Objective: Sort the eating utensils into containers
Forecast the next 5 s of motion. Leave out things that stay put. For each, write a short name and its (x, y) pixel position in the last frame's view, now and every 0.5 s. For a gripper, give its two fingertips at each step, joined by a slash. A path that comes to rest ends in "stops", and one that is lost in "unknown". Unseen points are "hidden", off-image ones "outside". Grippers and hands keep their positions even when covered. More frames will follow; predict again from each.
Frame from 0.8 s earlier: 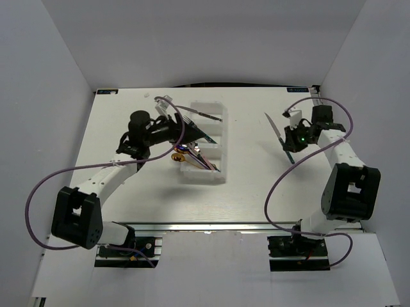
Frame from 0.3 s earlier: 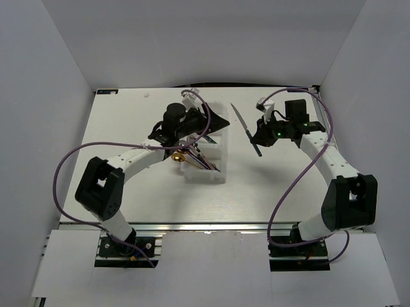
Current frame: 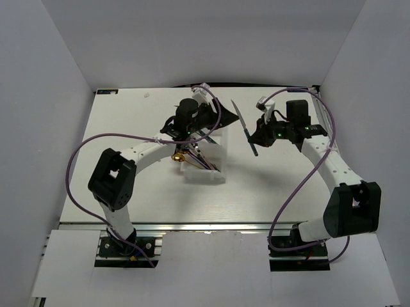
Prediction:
knife with teal handle: (245, 128) (245, 128) (245, 129) (244, 131) (242, 132) (230, 118) (209, 93) (202, 92) (202, 100) (199, 111) (197, 116)
robot's left gripper: (230, 120)/(238, 117) (233, 119)/(240, 118) (236, 121)/(242, 120) (239, 120)/(243, 119) (240, 121)/(240, 121) (230, 117)/(230, 117) (200, 83)/(200, 83) (199, 89)/(199, 89) (199, 91)/(203, 90) (179, 87)/(195, 83) (160, 106)/(179, 108)
robot's right gripper: (249, 140)/(249, 139) (249, 140)/(250, 139) (250, 140)/(251, 139) (248, 141)/(249, 140) (247, 143)/(248, 142) (245, 148)/(255, 134) (255, 146)/(265, 132) (255, 147)/(265, 133) (257, 146)/(268, 133) (264, 146)/(276, 134) (278, 138)/(294, 129)

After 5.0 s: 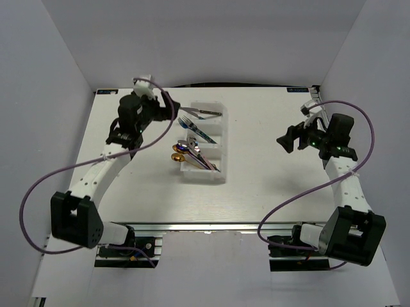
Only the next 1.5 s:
robot's left gripper: (159, 102)/(178, 103) (156, 129)/(174, 136) (156, 131)/(175, 138) (157, 132)/(175, 139)
robot's right gripper: (277, 139)/(293, 129) (285, 139)/(304, 132) (293, 139)/(314, 136) (295, 139)/(315, 136)

